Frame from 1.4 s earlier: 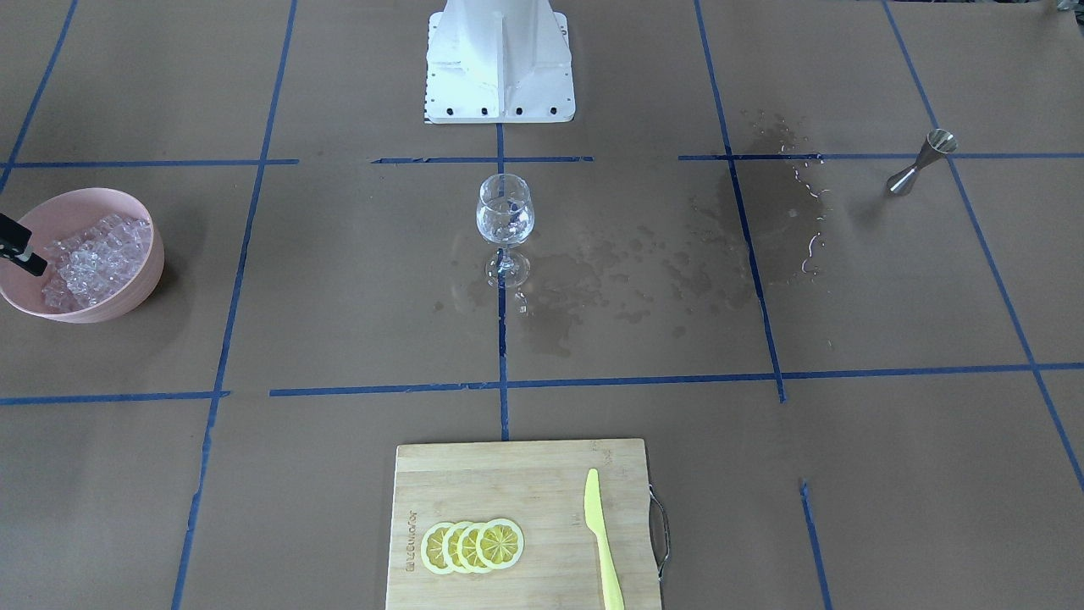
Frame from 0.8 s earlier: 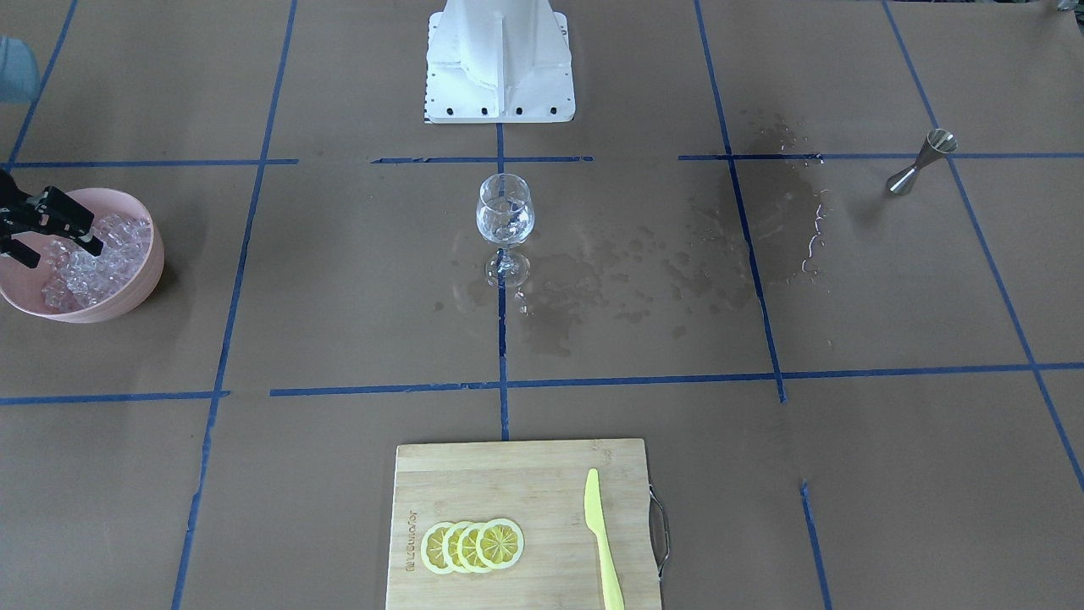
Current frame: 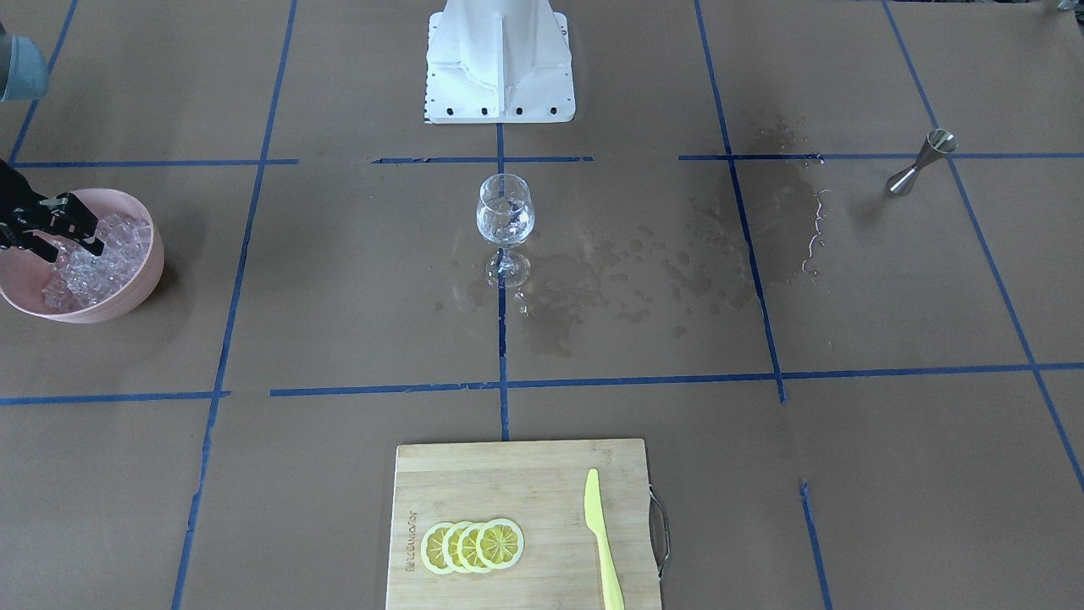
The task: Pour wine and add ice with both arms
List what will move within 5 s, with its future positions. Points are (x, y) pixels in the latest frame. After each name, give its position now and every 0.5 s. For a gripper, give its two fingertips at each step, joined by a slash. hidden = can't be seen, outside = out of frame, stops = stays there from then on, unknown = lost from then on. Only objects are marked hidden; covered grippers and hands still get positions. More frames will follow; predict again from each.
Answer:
clear ice cube: (108, 252) (108, 252) (108, 252) (174, 238) (312, 206) (450, 174) (481, 172) (500, 176) (502, 194) (504, 212) (505, 222)
robot's right gripper: (105, 253)/(62, 259) (105, 258)/(76, 263) (109, 260)/(93, 263) (157, 256)/(142, 261) (313, 229)/(298, 232) (466, 177)/(450, 179) (508, 167)/(492, 169) (517, 181)/(499, 182) (506, 184)/(451, 187) (341, 219)/(276, 223) (55, 257)/outside

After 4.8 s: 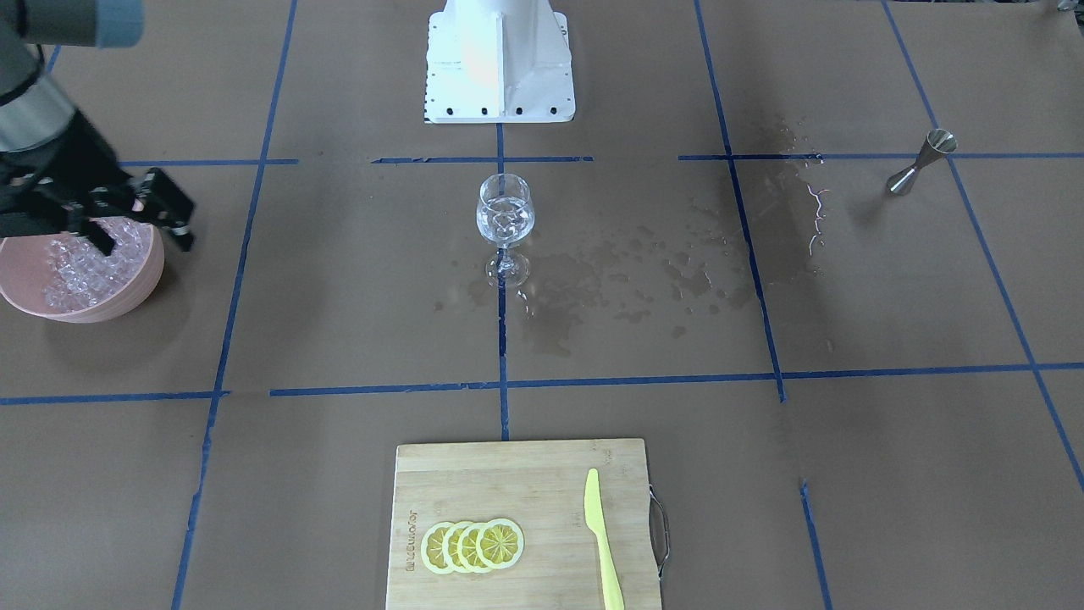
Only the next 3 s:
robot's right gripper: (190, 248)/(118, 253) outside outside outside outside outside outside

